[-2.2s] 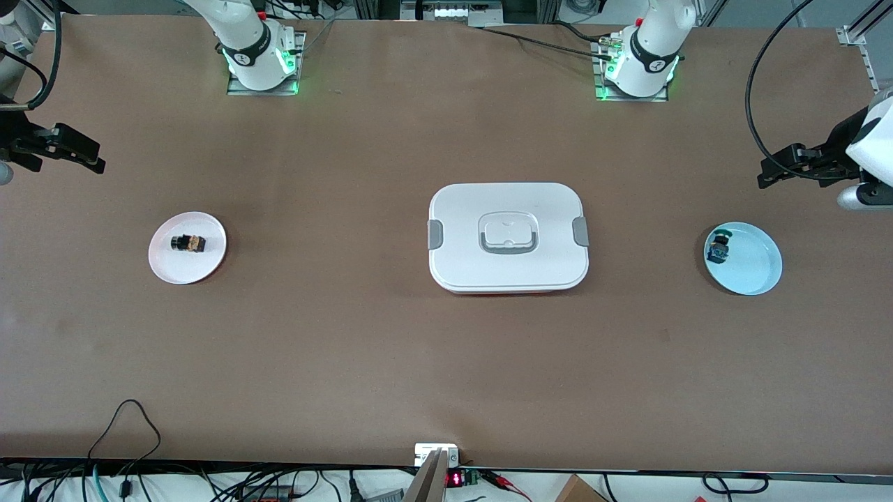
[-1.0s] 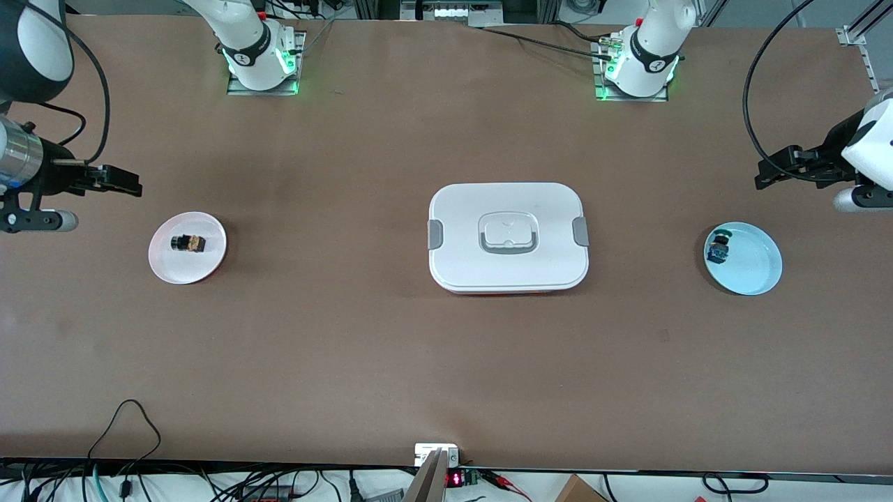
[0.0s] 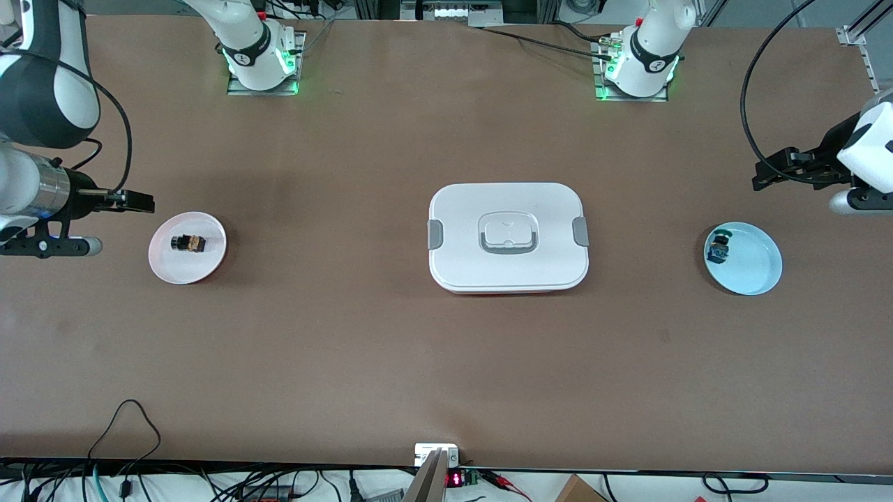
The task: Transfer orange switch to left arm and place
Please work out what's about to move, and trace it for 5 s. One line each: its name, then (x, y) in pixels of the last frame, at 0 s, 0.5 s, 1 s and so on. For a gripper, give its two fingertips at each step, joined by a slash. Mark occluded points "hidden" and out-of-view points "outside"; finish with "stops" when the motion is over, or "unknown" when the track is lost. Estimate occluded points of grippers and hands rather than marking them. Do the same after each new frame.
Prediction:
orange and black switch: (188, 243) (188, 243) (188, 243) (188, 243) (188, 243) (188, 243) (188, 243) (188, 243) (188, 243) (174, 240) (159, 237)
robot's right gripper: (100, 206)/(150, 208) (100, 227)/(150, 229) (129, 241)/(173, 243) (155, 245)/(194, 247) (160, 245)/(197, 248) (166, 241)/(202, 243) (170, 238)/(205, 240) (178, 238)/(206, 240) (176, 239)/(202, 241) (165, 239)/(195, 240) (152, 243)/(185, 241)

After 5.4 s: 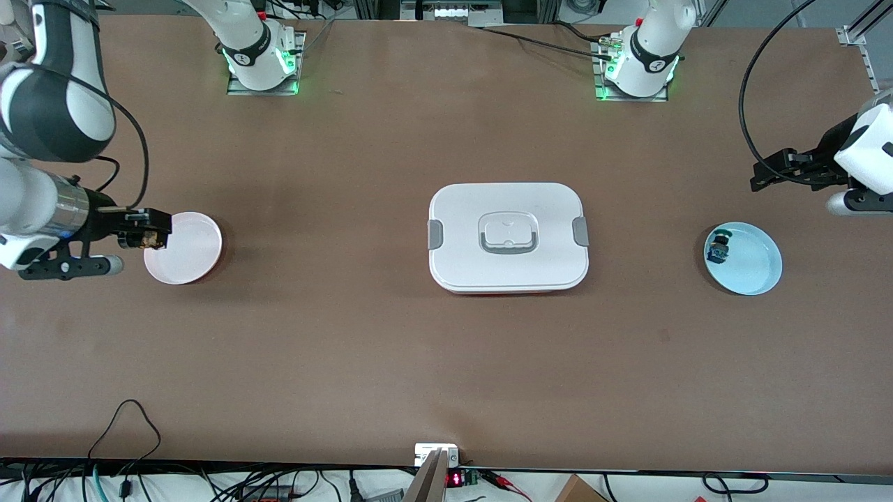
orange and black switch: (147, 234) (155, 212) (180, 193) (265, 187) (361, 188) (443, 184) (494, 184) (521, 184) stops
robot's left gripper: (754, 186)/(809, 186) (754, 186)/(809, 186) (754, 186)/(809, 186) (753, 187)/(808, 187) (758, 187)/(813, 186) (740, 177)/(790, 178) (708, 162)/(731, 167) (660, 181)/(662, 177) (599, 196)/(602, 191) (551, 203)/(556, 195) (536, 198)/(544, 190)
robot's right gripper: (131, 230)/(167, 228) (124, 210)/(164, 201) (169, 203)/(203, 181) (263, 203)/(283, 164) (364, 209)/(369, 162) (452, 210)/(453, 163) (522, 209)/(522, 164) (535, 207)/(537, 161) stops

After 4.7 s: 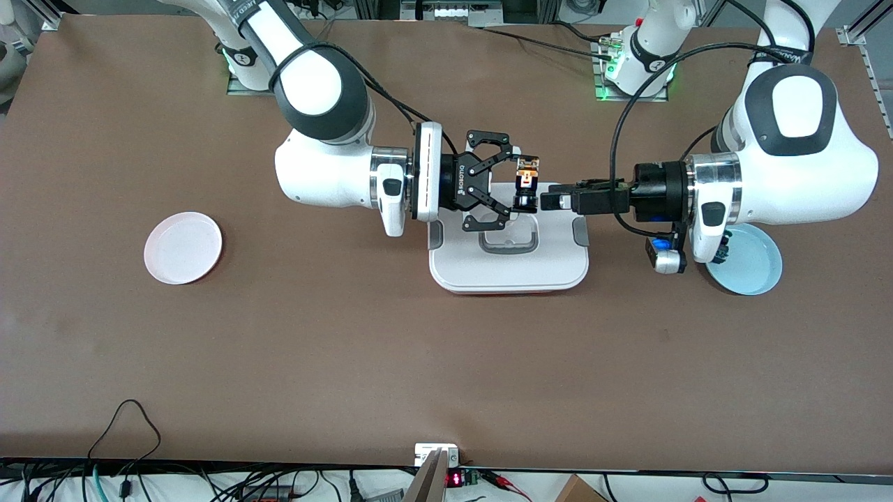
orange and black switch: (526, 185) (526, 185) (527, 185) (527, 185) (529, 185) (548, 185) (605, 188) (701, 197) (756, 224) (769, 249) (764, 253)
robot's left gripper: (543, 201)/(550, 193) (531, 195)/(540, 188) (525, 194)/(533, 187) (523, 192)/(528, 189) (526, 189)/(530, 186) (541, 190)/(545, 186) (613, 193)/(620, 192) (698, 199)/(713, 200) (756, 229)/(774, 231) (761, 256)/(779, 260) (760, 253)/(777, 257)
robot's right gripper: (536, 208)/(539, 162) (536, 209)/(538, 164) (535, 209)/(538, 164) (535, 210)/(537, 165) (537, 207)/(539, 162) (530, 216)/(533, 157) (518, 226)/(523, 168) (450, 249)/(456, 191) (352, 258)/(350, 203) (292, 244)/(292, 198) (231, 227)/(248, 195)

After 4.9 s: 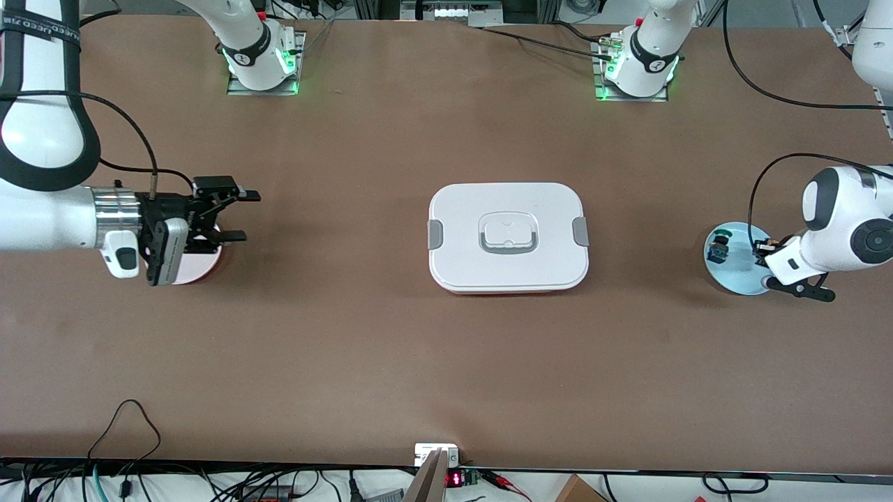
robot's left gripper: (760, 253)/(777, 257) (752, 259)/(770, 261) (753, 257)/(770, 255) (742, 263)/(758, 261) (744, 262)/(760, 260) (747, 259)/(767, 258) (737, 259)/(776, 258) (740, 248)/(787, 249) (759, 242)/(816, 243) (754, 216)/(812, 216) (721, 192)/(777, 195)
robot's right gripper: (245, 234)/(258, 197) (189, 208)/(225, 194) (110, 205)/(164, 197) (58, 218)/(115, 217) (76, 212)/(131, 210) (83, 198)/(136, 198) (78, 196)/(131, 198) (74, 191)/(128, 193) (75, 191)/(130, 191) (68, 188)/(124, 189) (67, 186)/(123, 186)

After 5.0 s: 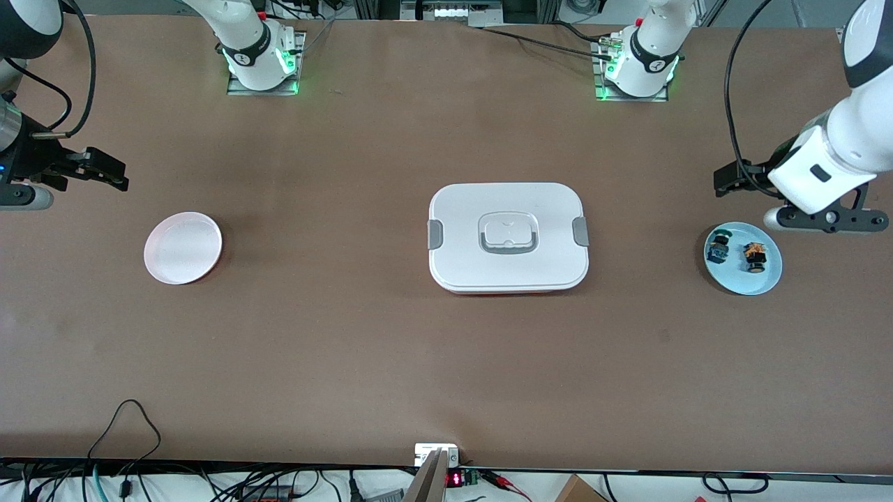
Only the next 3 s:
robot's left gripper: (722, 195)/(779, 198) (731, 172)/(787, 170) (722, 171)/(776, 169) (722, 172)/(775, 170) (722, 172)/(776, 170) stops

